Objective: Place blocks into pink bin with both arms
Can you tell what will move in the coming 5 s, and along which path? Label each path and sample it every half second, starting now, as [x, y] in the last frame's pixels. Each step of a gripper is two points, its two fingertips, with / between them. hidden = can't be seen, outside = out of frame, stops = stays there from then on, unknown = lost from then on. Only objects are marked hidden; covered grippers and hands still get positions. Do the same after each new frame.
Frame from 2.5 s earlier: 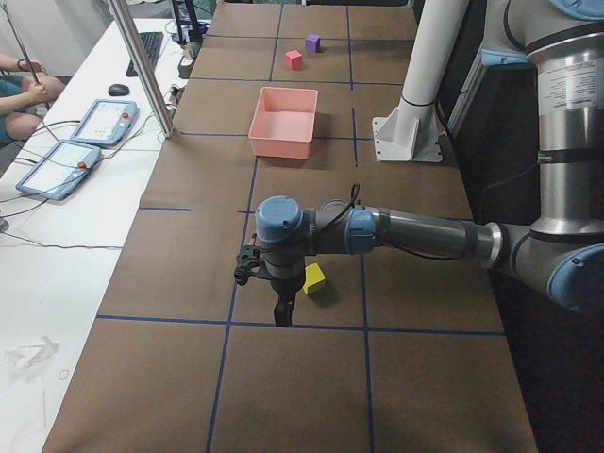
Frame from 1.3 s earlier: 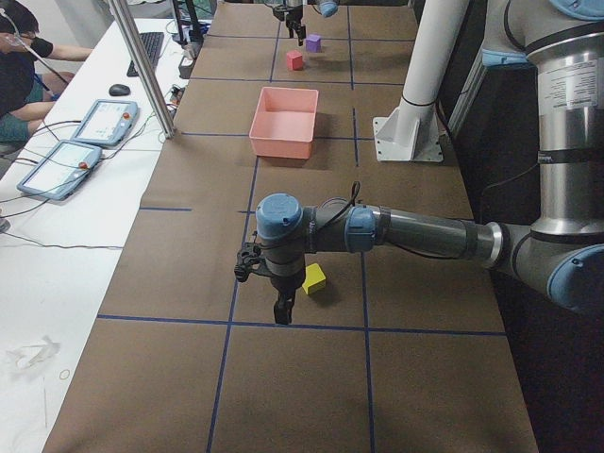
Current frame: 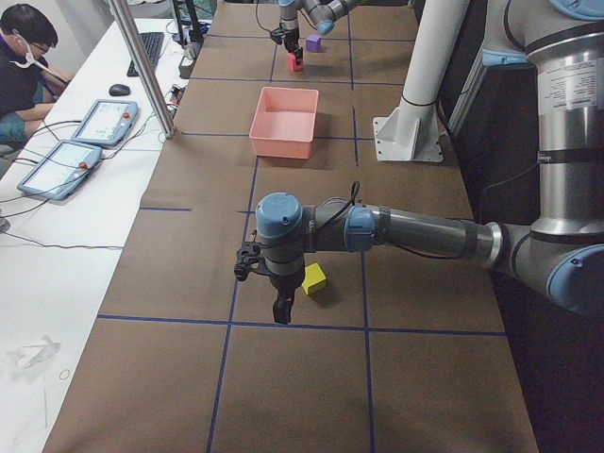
red block: [293, 61] [283, 58] [277, 70] [275, 89] [272, 108] stops
robot's left gripper: [286, 320]/[295, 287] [284, 318]/[294, 285] [282, 312]/[293, 280] [273, 301]/[286, 271] [248, 278]/[266, 252] [260, 256]/[272, 232] [271, 244]/[275, 219] [278, 239]/[279, 217] [277, 239]/[278, 217] [277, 242]/[278, 222] [276, 231]/[278, 217]
robot's right gripper: [296, 63]/[290, 58] [282, 58]/[278, 52] [281, 72]/[283, 64] [283, 83]/[289, 72] [279, 78]/[286, 68] [273, 59]/[275, 49] [274, 35]/[271, 26] [286, 16]/[280, 8] [291, 9]/[285, 2] stops

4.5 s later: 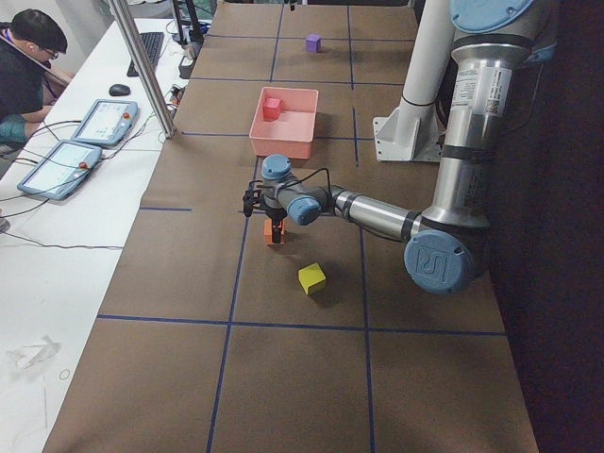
orange block: [275, 232] [274, 226] [268, 179] [280, 143] [288, 131] [296, 131] [303, 131] stops
robot's left gripper: [277, 242]/[278, 222] [277, 232]/[278, 219] [273, 190]/[273, 177] [288, 138]/[285, 127] [300, 122]/[296, 108] [305, 131]/[303, 113] [307, 137]/[308, 119] stops
robot's right gripper: [292, 9]/[286, 2] [292, 9]/[286, 2] [293, 9]/[287, 2] [298, 8]/[292, 1] [299, 8]/[293, 1] [306, 12]/[299, 5] [311, 25]/[303, 18] [317, 34]/[305, 27] [318, 34]/[305, 29] [318, 35]/[305, 30] [318, 40]/[305, 35]

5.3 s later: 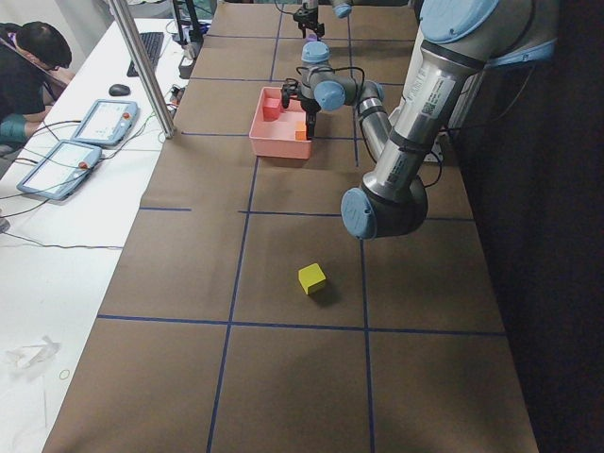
purple block: [312, 43] [312, 43] [311, 43] [309, 42] [306, 41] [306, 70] [306, 98] [301, 107] [295, 108] [289, 109] [289, 109]
robot's left gripper: [308, 140]/[309, 122] [308, 141]/[309, 123] [304, 143]/[306, 126] [285, 150]/[292, 134] [261, 178]/[275, 160] [253, 222]/[270, 202] [260, 243]/[276, 221] [263, 247]/[279, 225] [277, 266]/[292, 242] [286, 276]/[302, 252] [298, 283]/[312, 259]
robot's right gripper: [318, 42]/[305, 38] [317, 45]/[307, 41] [318, 45]/[309, 42] [313, 48]/[308, 45] [304, 44]/[303, 40] [300, 58]/[303, 52] [306, 84]/[309, 75] [305, 86]/[310, 75] [300, 75]/[303, 63] [298, 60]/[297, 49] [301, 53]/[298, 42]

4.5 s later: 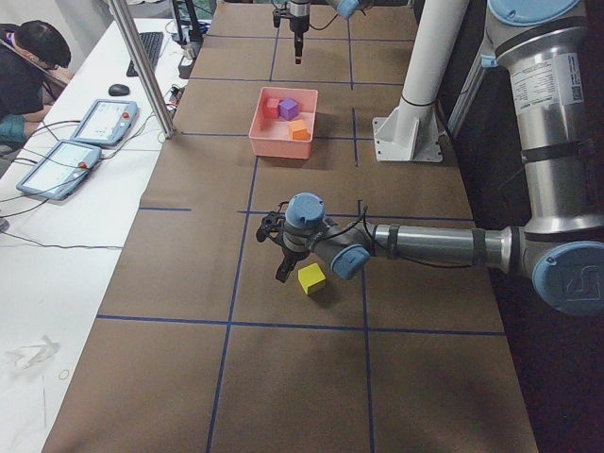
yellow block: [311, 278] [311, 278] [311, 278] [311, 278] [311, 278] [311, 278] [311, 279] [311, 281] [299, 262] [282, 223] [265, 166]
robot's left gripper: [286, 276]/[302, 252] [298, 282]/[312, 258] [299, 282]/[313, 258] [297, 280]/[318, 262] [300, 280]/[322, 264] [302, 283]/[324, 268] [300, 286]/[322, 270] [302, 288]/[320, 275] [299, 277]/[312, 267] [273, 233]/[286, 223] [263, 173]/[270, 160]
robot's right gripper: [298, 61]/[297, 49] [301, 53]/[298, 42] [302, 52]/[299, 41] [302, 52]/[300, 41] [303, 52]/[300, 41] [303, 52]/[300, 41] [303, 52]/[300, 41] [303, 53]/[300, 42] [302, 50]/[298, 39] [298, 41]/[293, 31] [299, 28]/[292, 18]

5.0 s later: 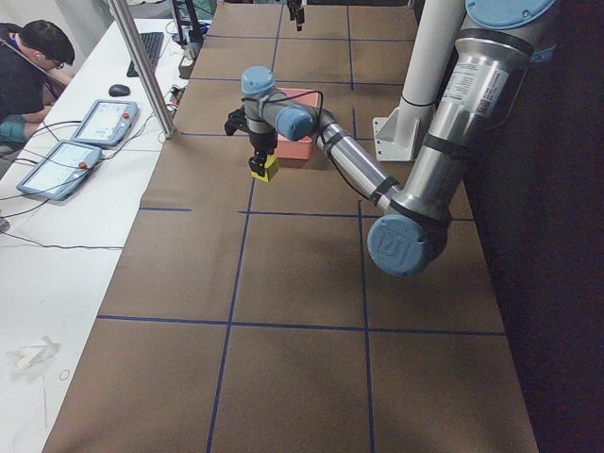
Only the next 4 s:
yellow block: [264, 168] [270, 132] [275, 123] [278, 124] [278, 120] stops
robot's left gripper: [262, 176]/[270, 164] [272, 133]/[276, 122] [274, 115]/[275, 104] [273, 118]/[276, 103] [254, 145]/[263, 129] [218, 201]/[234, 182] [227, 277]/[245, 250] [262, 313]/[275, 282] [277, 323]/[288, 291]
robot's right gripper: [299, 29]/[292, 19] [306, 6]/outside outside outside outside outside outside stops

